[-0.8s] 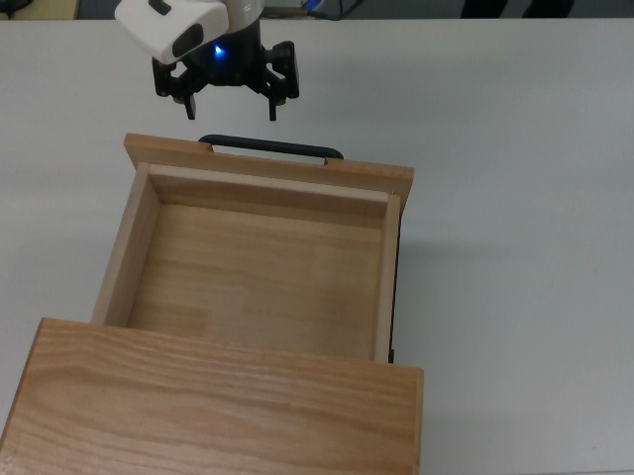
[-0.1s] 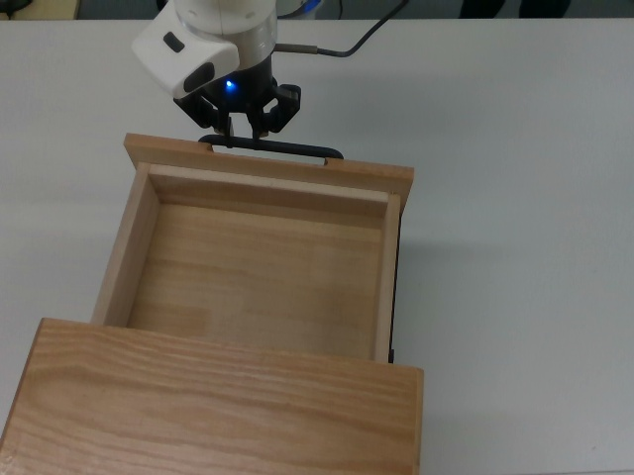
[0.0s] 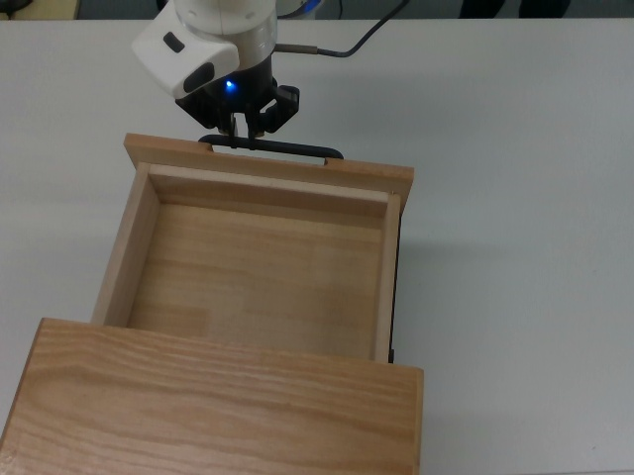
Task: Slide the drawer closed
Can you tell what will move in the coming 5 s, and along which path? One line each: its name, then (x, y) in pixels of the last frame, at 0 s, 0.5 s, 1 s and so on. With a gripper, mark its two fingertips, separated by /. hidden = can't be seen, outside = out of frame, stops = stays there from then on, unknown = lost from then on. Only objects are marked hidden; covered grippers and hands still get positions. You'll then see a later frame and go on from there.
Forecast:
wooden drawer with black handle: (256, 259) (256, 259) (244, 318) (231, 386) (221, 442) (220, 448) stops
gripper: (235, 143)/(254, 145) (254, 156)/(255, 156) (248, 221)/(249, 221) (229, 284)/(229, 284) (218, 325)/(219, 325) (210, 334)/(211, 334) (218, 300)/(219, 300) (220, 154)/(220, 154) (215, 138)/(233, 138) (189, 116)/(249, 117) (168, 106)/(244, 109)

